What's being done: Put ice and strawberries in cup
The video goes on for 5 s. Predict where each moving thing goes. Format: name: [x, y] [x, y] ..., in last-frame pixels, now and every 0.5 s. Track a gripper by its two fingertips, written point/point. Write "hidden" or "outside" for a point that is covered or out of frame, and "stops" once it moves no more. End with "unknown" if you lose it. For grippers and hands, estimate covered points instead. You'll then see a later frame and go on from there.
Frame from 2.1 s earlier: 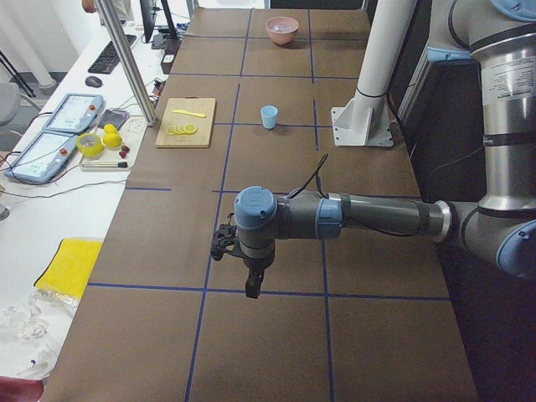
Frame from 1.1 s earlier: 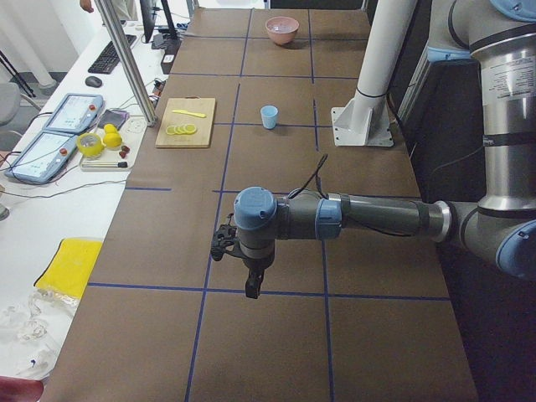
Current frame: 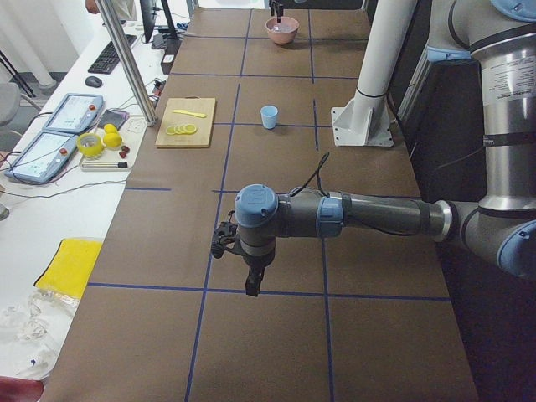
clear ice cube: [278, 29] [278, 29] [278, 29] [278, 29] [278, 29] [278, 29] [277, 27] [274, 24] [270, 31] [265, 37] [267, 61]
right gripper: [278, 23]/[280, 23] [279, 25]/[280, 25] [278, 27]/[280, 27] [278, 28]/[280, 28] [278, 28]/[279, 28] [277, 28]/[279, 28] [276, 26]/[277, 26] [274, 24]/[275, 24] [269, 31]/[271, 31] [265, 37]/[266, 38] [266, 61]/[267, 62]

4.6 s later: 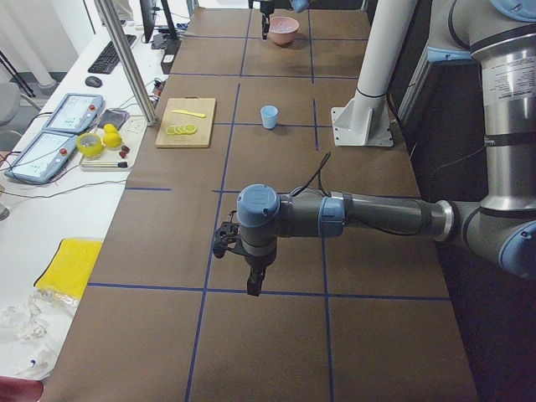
clear ice cube: [265, 39] [267, 66] [268, 83] [269, 93] [270, 104] hidden hidden hidden hidden hidden hidden
right gripper: [264, 39]/[265, 39] [266, 66]/[267, 66] [268, 83]/[268, 83] [268, 94]/[269, 94] [269, 105]/[270, 105] [268, 106]/[269, 106] [266, 105]/[267, 106] [268, 74]/[269, 74] [271, 48]/[272, 48] [277, 32]/[278, 32] [280, 26]/[281, 26]

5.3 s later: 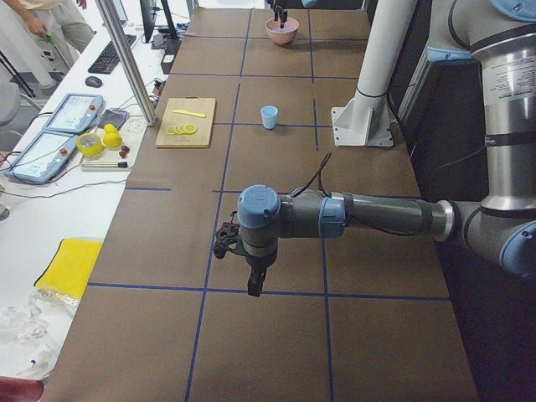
right gripper: [281, 28]/[282, 28] [284, 28]/[286, 28] [285, 28]/[287, 28] [286, 29]/[287, 29] [286, 29]/[287, 29] [280, 26]/[281, 26] [273, 22]/[275, 22] [266, 19]/[268, 19] [264, 40]/[265, 40] [261, 61]/[263, 61] [262, 77]/[263, 77]

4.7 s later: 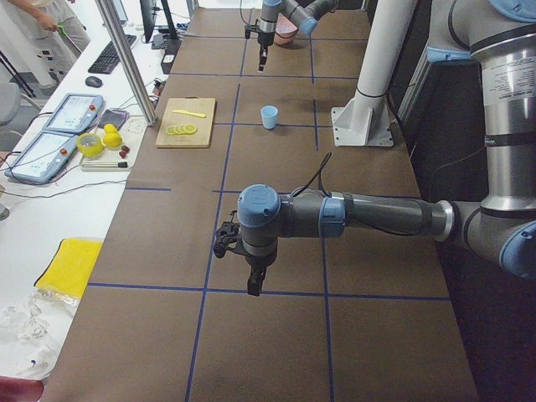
right gripper: [260, 70]/[261, 70] [263, 83]/[265, 83] [267, 96]/[268, 96] [271, 108]/[272, 108] [269, 105]/[270, 105] [266, 93]/[267, 94] [266, 76]/[267, 77] [272, 54]/[273, 54] [277, 31]/[279, 32] [280, 18]/[283, 19] [280, 19]/[285, 22]

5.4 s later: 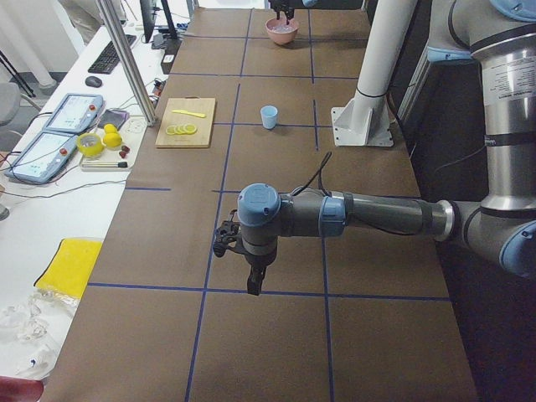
right gripper: [279, 20]/[287, 24] [279, 21]/[287, 25] [280, 22]/[287, 25] [280, 22]/[286, 25] [281, 23]/[286, 26] [281, 23]/[286, 26] [274, 17]/[278, 19] [264, 14]/[269, 16] [262, 30]/[265, 32] [261, 51]/[263, 53] [262, 72]/[263, 74]

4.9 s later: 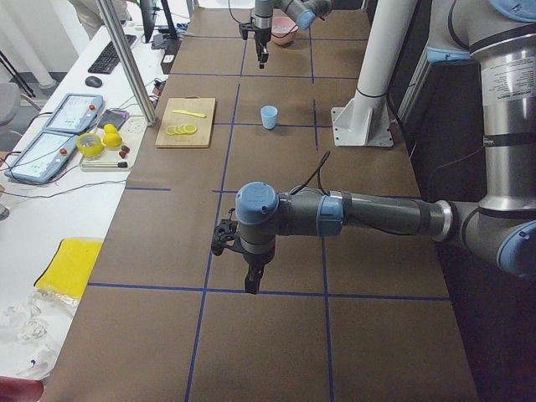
left gripper: [250, 294]/[252, 291] [251, 294]/[253, 291] [251, 295]/[253, 291] [247, 292]/[249, 288] [243, 289]/[246, 285] [240, 286]/[242, 282] [234, 283]/[237, 279] [231, 278]/[234, 274] [230, 272]/[233, 269] [233, 266]/[235, 263] [235, 261]/[237, 258]
right gripper: [260, 67]/[262, 69] [265, 87]/[266, 88] [268, 105]/[268, 107] [261, 94]/[261, 96] [254, 83]/[254, 85] [247, 72]/[247, 74] [243, 46]/[243, 48] outside outside outside outside

